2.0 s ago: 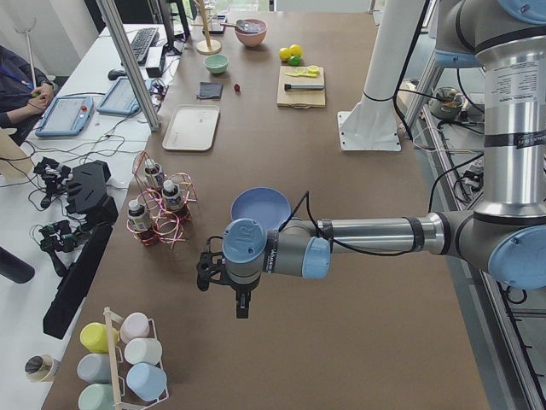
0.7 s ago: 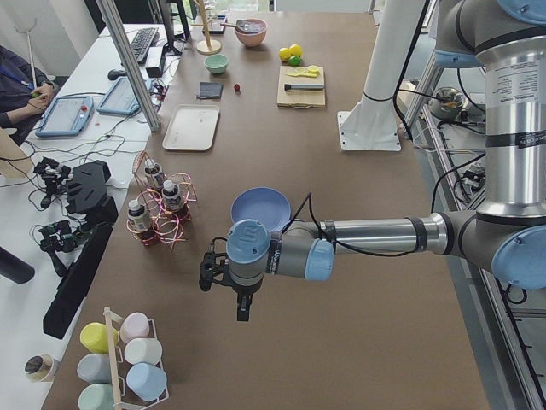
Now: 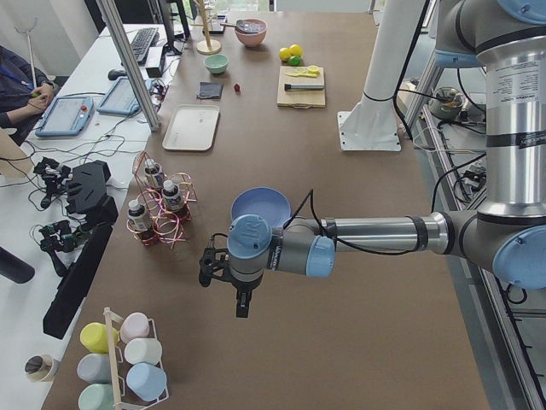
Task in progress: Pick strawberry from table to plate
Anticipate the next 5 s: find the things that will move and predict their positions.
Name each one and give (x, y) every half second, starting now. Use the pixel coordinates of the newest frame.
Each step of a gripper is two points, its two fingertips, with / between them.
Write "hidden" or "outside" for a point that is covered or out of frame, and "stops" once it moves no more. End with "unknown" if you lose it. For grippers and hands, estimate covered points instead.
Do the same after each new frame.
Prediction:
blue plate: (261, 210) (261, 210) (261, 210) (261, 210) (261, 210) (261, 210) (261, 210) (261, 210) (261, 209) (258, 199) (255, 190)
robot's left gripper: (242, 310)/(246, 278) (236, 306)/(242, 274) (225, 295)/(233, 264) (215, 271)/(227, 242) (220, 252)/(230, 226) (229, 245)/(235, 220) (237, 245)/(242, 222) (242, 247)/(247, 227) (244, 245)/(248, 229) (247, 237)/(248, 233) (247, 221)/(247, 220)
robot's right gripper: (268, 3)/outside (268, 3)/outside (267, 2)/outside (263, 2)/outside (260, 14)/(256, 8) (259, 38)/(256, 31) (260, 44)/(257, 36) stops

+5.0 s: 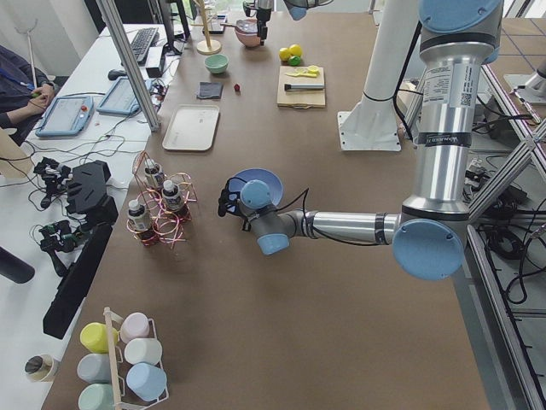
blue plate: (255, 190) (256, 166) (257, 142) (257, 126) stops
robot's left gripper: (247, 220)/(247, 219) (247, 190)/(247, 189) (251, 157)/(251, 156) (259, 143)/(259, 143) (256, 145)/(256, 144) (255, 148)/(255, 142) (245, 164)/(245, 146) (229, 204)/(233, 184) (226, 244)/(233, 219) (226, 253)/(234, 227) (226, 254)/(233, 228)
robot's right gripper: (259, 44)/(256, 36) (259, 44)/(256, 36) (259, 44)/(256, 36) (259, 45)/(256, 36) (259, 45)/(256, 37) (258, 45)/(256, 37) (256, 50)/(254, 42) (248, 64)/(247, 56) (238, 81)/(239, 71) (233, 89)/(234, 78) (234, 92)/(234, 82)

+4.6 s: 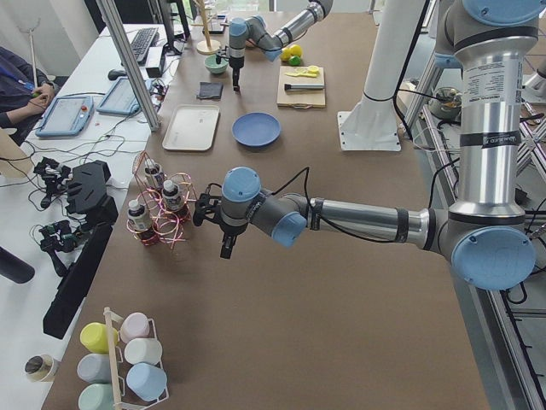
robot's right gripper: (233, 90)/(234, 80) (234, 92)/(234, 83) (234, 91)/(234, 87) (233, 91)/(233, 87) (238, 107)/(240, 104) (253, 124)/(255, 121) (259, 129)/(260, 126) (257, 128)/(258, 125) stops

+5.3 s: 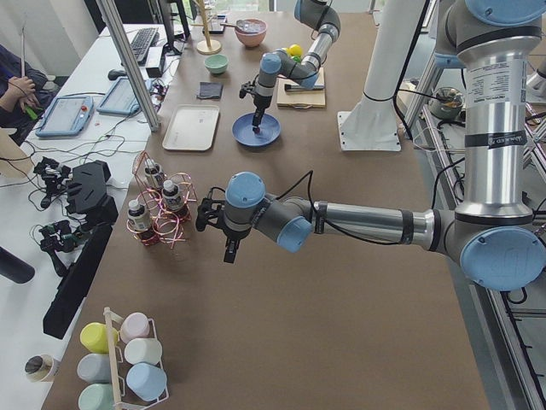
robot's left gripper: (229, 257)/(235, 231) (229, 258)/(236, 231) (232, 261)/(239, 234) (231, 261)/(237, 234) (229, 261)/(235, 234) (232, 266)/(237, 239) (243, 284)/(245, 255) (252, 306)/(254, 275) (255, 323)/(258, 291) (257, 327)/(259, 294) (257, 328)/(259, 295)
robot's right gripper: (252, 130)/(255, 124) (246, 125)/(250, 116) (234, 90)/(237, 80) (238, 44)/(238, 34) (253, 13)/(249, 3) (271, 5)/outside (276, 4)/outside stops

